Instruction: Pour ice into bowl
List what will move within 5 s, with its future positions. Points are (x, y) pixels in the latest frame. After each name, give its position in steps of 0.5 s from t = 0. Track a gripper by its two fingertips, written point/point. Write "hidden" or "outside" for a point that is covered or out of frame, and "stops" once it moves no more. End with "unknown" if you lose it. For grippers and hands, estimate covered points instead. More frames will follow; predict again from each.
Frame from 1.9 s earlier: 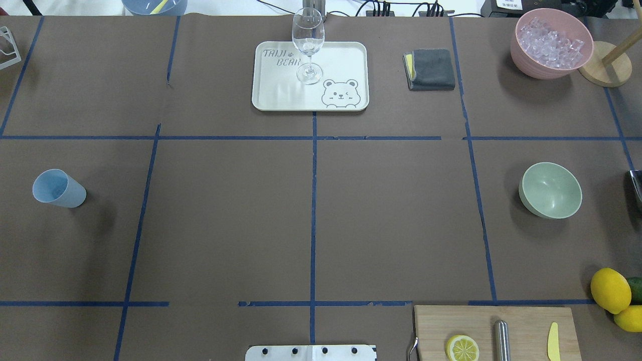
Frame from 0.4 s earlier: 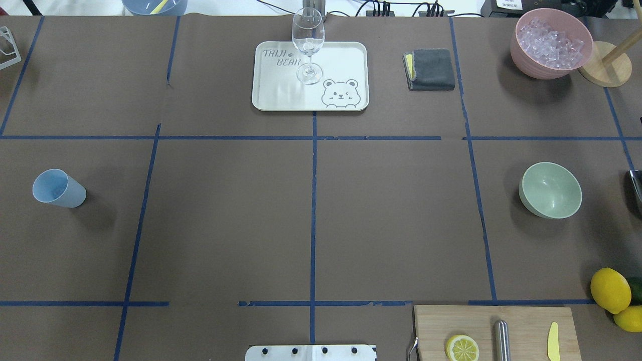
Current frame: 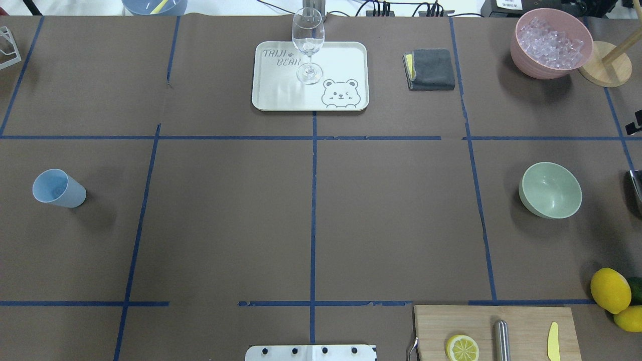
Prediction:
green bowl: (551, 191) (551, 191) (551, 191) (551, 191) (553, 196) (554, 196) (508, 163) (414, 156) (317, 165) (259, 166) (240, 172)
robot's left gripper: outside outside outside outside outside outside/(7, 172) outside/(12, 181) outside/(27, 194) (1, 207)/(45, 207) (18, 210)/(61, 212) (25, 212)/(68, 213)
robot's right gripper: (629, 132)/outside (594, 161)/(630, 165) (567, 183)/(601, 186) (558, 197)/(591, 199) (562, 203)/(576, 204) (570, 203)/(573, 204) (535, 171)/(536, 172) (420, 164)/(422, 165) (332, 186)/(335, 186) (282, 176)/(285, 177) (266, 182)/(268, 182)

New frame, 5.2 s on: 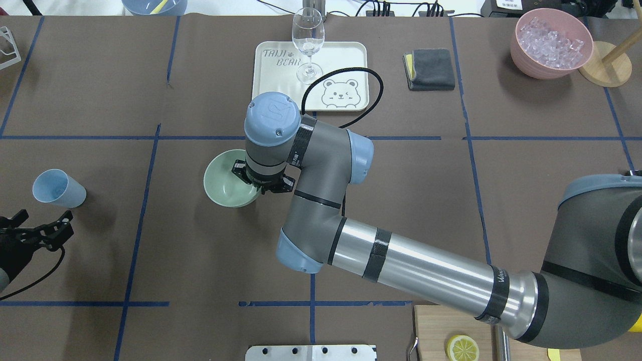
green bowl: (233, 178) (233, 191) stops
light blue cup: (59, 189) (59, 189) (59, 189) (59, 189) (60, 188) (60, 183) (61, 171) (62, 160) (68, 149) (91, 139) (105, 133)
small clear ice cubes: hidden hidden hidden hidden hidden hidden hidden hidden hidden (92, 145) (105, 139)
robot's left gripper: (28, 212)/(70, 213) (36, 213)/(77, 214) (40, 212)/(80, 213) (34, 205)/(75, 206) (45, 188)/(85, 189) (47, 186)/(86, 187) (47, 181)/(82, 182) (57, 161)/(87, 166) (60, 146)/(92, 154) (87, 131)/(117, 146) (94, 124)/(126, 139)
robot's right gripper: (261, 189)/(263, 190) (256, 200)/(261, 202) (237, 193)/(271, 204) (245, 175)/(283, 188) (287, 155)/(326, 165) (307, 150)/(345, 159) (307, 150)/(346, 158) (315, 150)/(354, 159) (345, 161)/(385, 169) (356, 165)/(397, 173) (357, 165)/(398, 173)

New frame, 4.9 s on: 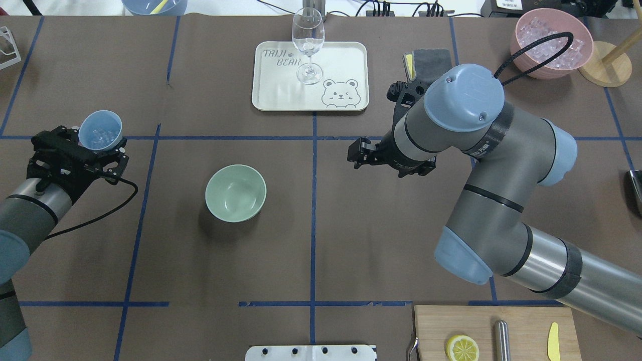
light blue cup: (102, 132) (133, 143) (163, 154) (183, 164) (197, 171) (192, 169) (187, 166) (182, 162) stops
small clear ice cubes: (102, 138) (133, 148) (164, 158) (183, 168) (195, 176) (199, 177) (211, 180) (223, 183) (232, 188) (237, 194) (241, 198)
robot's left gripper: (93, 124)/(125, 139) (117, 137)/(148, 149) (152, 149)/(182, 160) (166, 158)/(195, 171) (180, 161)/(203, 177) (180, 151)/(194, 169) (184, 147)/(188, 166) (185, 146)/(182, 164) stops

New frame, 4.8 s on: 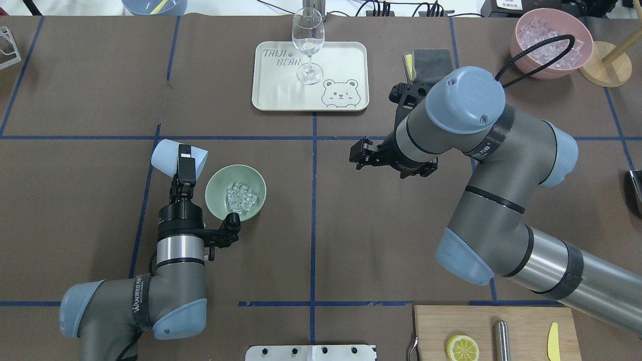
light blue cup: (180, 159) (181, 157) (183, 151) (167, 140) (123, 126) (86, 133) (50, 143) (31, 157) (41, 175) (52, 181) (58, 184)
robot's left gripper: (185, 145)/(179, 162) (184, 140)/(182, 162) (181, 131)/(187, 158) (154, 123)/(171, 151) (107, 115)/(130, 140) (63, 132)/(91, 154) (41, 147)/(70, 159) (24, 150)/(54, 156) (35, 172)/(63, 175) (51, 177)/(78, 180) (43, 178)/(79, 183)

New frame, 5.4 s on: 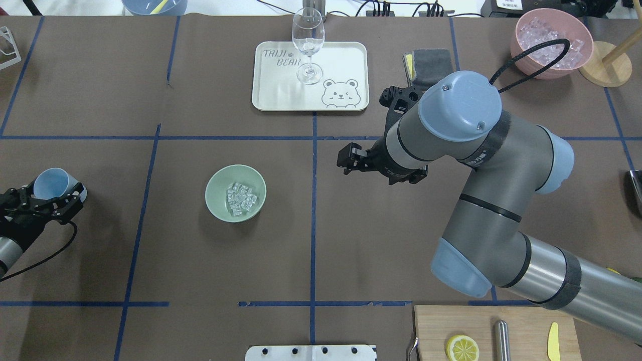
green bowl: (236, 194) (236, 194) (236, 194) (236, 194) (236, 194) (236, 194) (226, 193) (248, 168) (350, 152) (461, 143) (538, 157)
small clear ice cubes: (241, 198) (241, 198) (241, 198) (241, 198) (241, 198) (241, 198) (231, 200) (248, 179) (346, 164) (452, 156) (526, 168)
robot's left gripper: (42, 179)/(80, 185) (31, 181)/(70, 191) (33, 177)/(71, 190) (13, 150)/(51, 169) outside/(38, 145) outside/(35, 128) outside/(27, 111) outside outside outside outside
robot's right gripper: (347, 171)/(388, 180) (337, 179)/(378, 188) (304, 192)/(345, 199) (268, 181)/(308, 189) (250, 187)/(288, 194) (256, 199)/(278, 202) (258, 198)/(259, 198) (273, 175)/(275, 176) (377, 156)/(379, 156) (496, 142)/(498, 142) (564, 160)/(566, 159)

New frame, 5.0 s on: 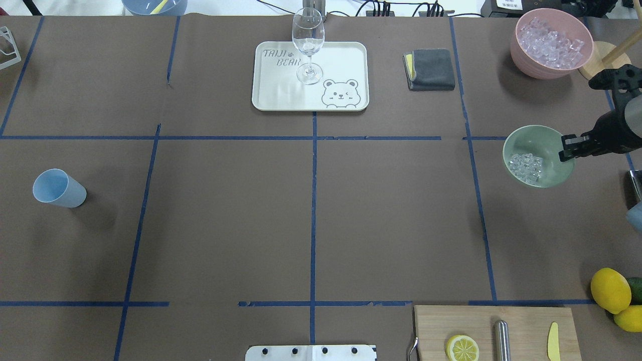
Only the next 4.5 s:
green bowl: (538, 156) (545, 165) (552, 174) (550, 181) stops
small clear ice cubes: (526, 167) (534, 175) (541, 183) (538, 189) stops
robot's right gripper: (561, 158)/(563, 158) (573, 170)/(575, 170) (574, 176)/(576, 176) (569, 180)/(577, 180) (565, 169)/(598, 170) (621, 148)/outside outside outside outside outside

